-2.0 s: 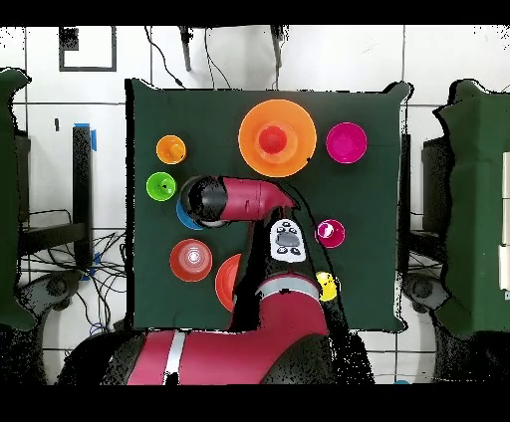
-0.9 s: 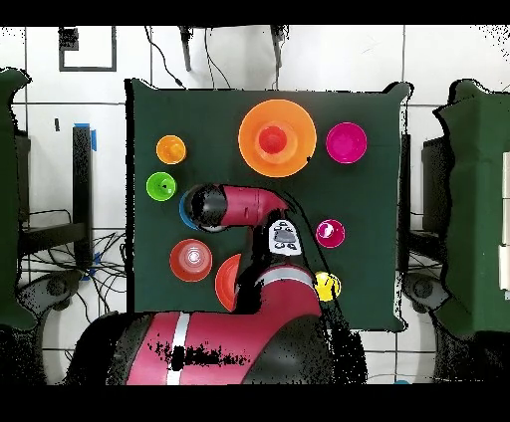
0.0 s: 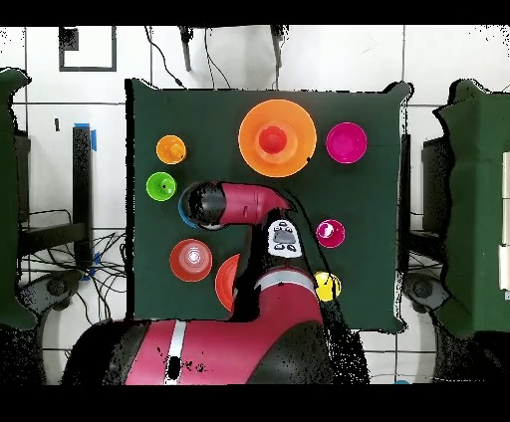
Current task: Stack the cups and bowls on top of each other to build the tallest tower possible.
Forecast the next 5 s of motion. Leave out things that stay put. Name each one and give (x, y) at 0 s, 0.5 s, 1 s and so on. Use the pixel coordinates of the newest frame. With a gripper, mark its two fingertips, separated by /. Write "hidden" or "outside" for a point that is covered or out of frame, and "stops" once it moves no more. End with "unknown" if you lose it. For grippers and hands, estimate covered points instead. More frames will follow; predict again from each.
translucent blue cup: (200, 206) (206, 198) (211, 200) (211, 200) (209, 194) (208, 195) (203, 190) (201, 177) (205, 157) (217, 142) (231, 135)
gripper: (219, 202)/(219, 202) (225, 199)/(225, 199) (232, 201)/(232, 201) (230, 203)/(230, 203) (229, 196)/(229, 196) (230, 200)/(230, 200) (224, 194)/(224, 194) (224, 180)/(224, 180) (227, 160)/(227, 160) (243, 143)/(243, 143) (255, 139)/(255, 139)

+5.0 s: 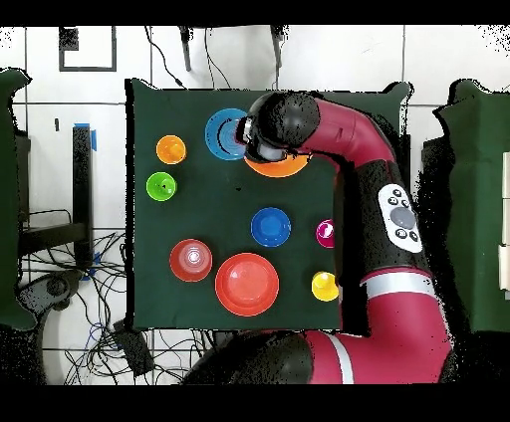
translucent blue cup: (231, 135) (233, 132) (237, 128) (241, 124) (247, 129) (248, 133) (245, 135) (243, 139) (247, 137) (255, 129) (256, 124)
gripper: (255, 139)/(255, 139) (257, 136)/(257, 136) (261, 132)/(261, 132) (267, 128)/(267, 128) (271, 135)/(271, 135) (270, 138)/(270, 138) (266, 139)/(266, 139) (265, 145)/(265, 145) (270, 142)/(270, 142) (281, 132)/(281, 132) (280, 127)/(280, 127)

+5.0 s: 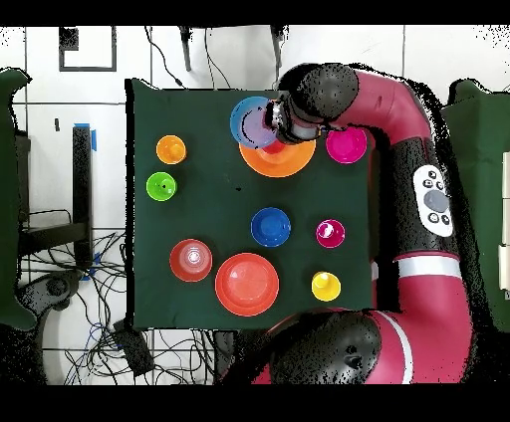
translucent blue cup: (256, 123) (255, 122) (256, 122) (259, 123) (262, 123) (272, 126) (278, 126) (277, 126) (274, 127) (274, 127) (281, 119)
gripper: (280, 126)/(280, 126) (279, 125)/(279, 125) (281, 124)/(281, 124) (284, 125)/(284, 125) (286, 125)/(286, 125) (297, 128)/(297, 128) (302, 128)/(302, 128) (298, 129)/(298, 129) (296, 129)/(296, 129) (295, 129)/(297, 129) (289, 127)/(304, 129)

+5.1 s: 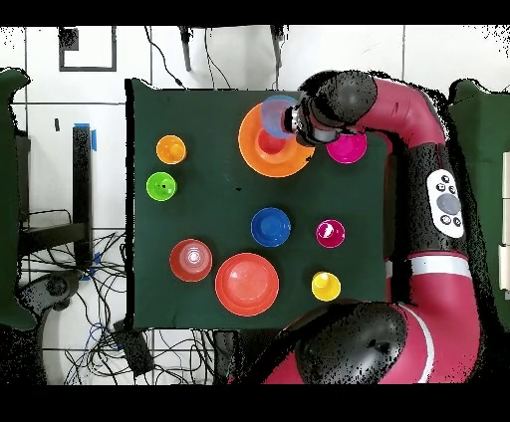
translucent blue cup: (282, 118) (284, 119) (284, 119) (284, 119) (284, 119) (286, 119) (293, 131) (297, 135) stops
gripper: (289, 127)/(304, 129) (289, 127)/(305, 129) (289, 127)/(305, 129) (289, 124)/(305, 125) (288, 124)/(303, 126) (284, 135)/(300, 136) (302, 151)/(317, 155) (332, 164)/(332, 164) (338, 165)/(338, 165) (334, 164)/(334, 164) (319, 154)/(319, 154)

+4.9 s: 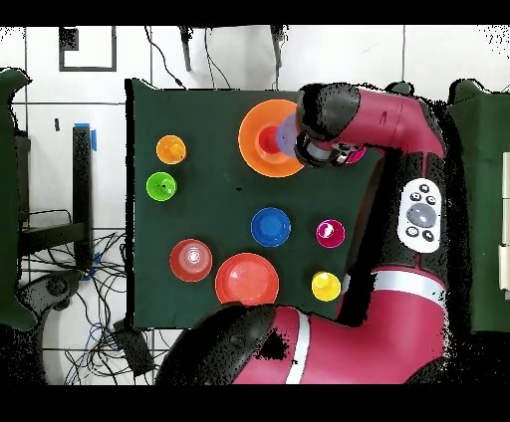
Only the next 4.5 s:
gripper: (323, 158)/(323, 158) (299, 135)/(314, 141) (297, 122)/(313, 130) (298, 123)/(313, 131) (289, 125)/(304, 132) (283, 125)/(299, 131) (280, 123)/(295, 131) stops

